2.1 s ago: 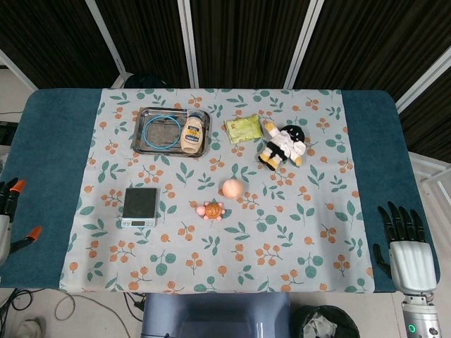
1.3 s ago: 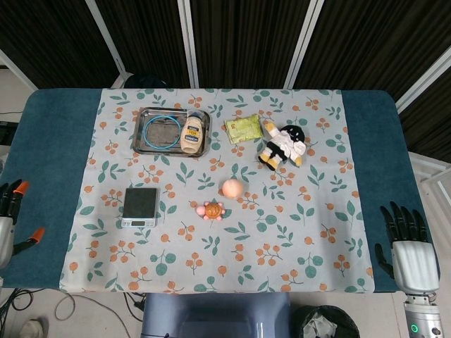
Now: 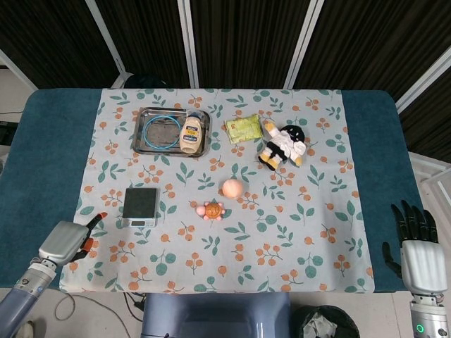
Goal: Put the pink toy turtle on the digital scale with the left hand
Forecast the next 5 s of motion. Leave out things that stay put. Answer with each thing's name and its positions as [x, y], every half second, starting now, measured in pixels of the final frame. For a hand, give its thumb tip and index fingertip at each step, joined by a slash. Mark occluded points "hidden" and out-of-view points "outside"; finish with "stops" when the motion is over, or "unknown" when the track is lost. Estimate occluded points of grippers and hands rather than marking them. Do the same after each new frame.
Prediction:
left robot hand: [91, 239]/[106, 214] [100, 243]/[115, 218] [106, 244]/[120, 220] [107, 245]/[122, 221] [108, 245]/[123, 221] [109, 245]/[124, 222] [109, 245]/[124, 222] [109, 245]/[124, 221] [108, 243]/[122, 217] [110, 239]/[124, 206] [137, 216]/[154, 169]

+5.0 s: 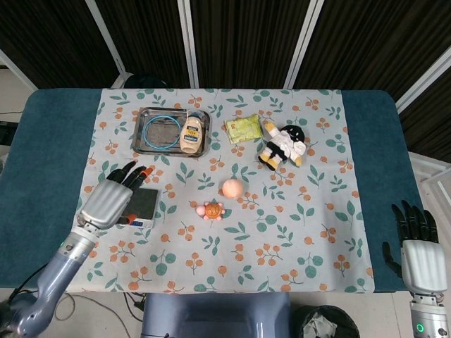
pink toy turtle: [211, 211] [211, 211] [211, 211] [211, 211] [211, 211] [211, 211] [211, 210] [189, 207] [148, 202] [130, 201] [135, 204]
left robot hand: [134, 216]/[151, 169] [177, 216]/[197, 173] [191, 222]/[213, 185] [200, 224]/[219, 192] [203, 222]/[220, 195] [204, 221]/[219, 198] [205, 220]/[220, 198] [182, 216]/[198, 196] [140, 211]/[158, 192] [122, 209]/[134, 190] [125, 214]/[139, 189]

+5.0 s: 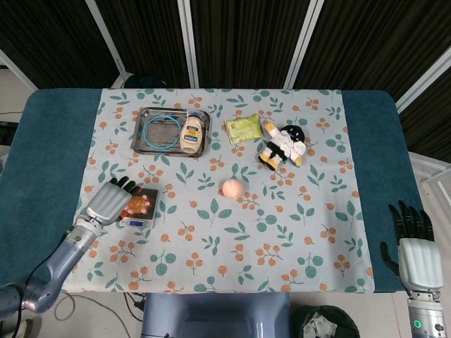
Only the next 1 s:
left robot hand: [125, 214]/[140, 189] [110, 204]/[123, 170] [56, 225]/[53, 183]

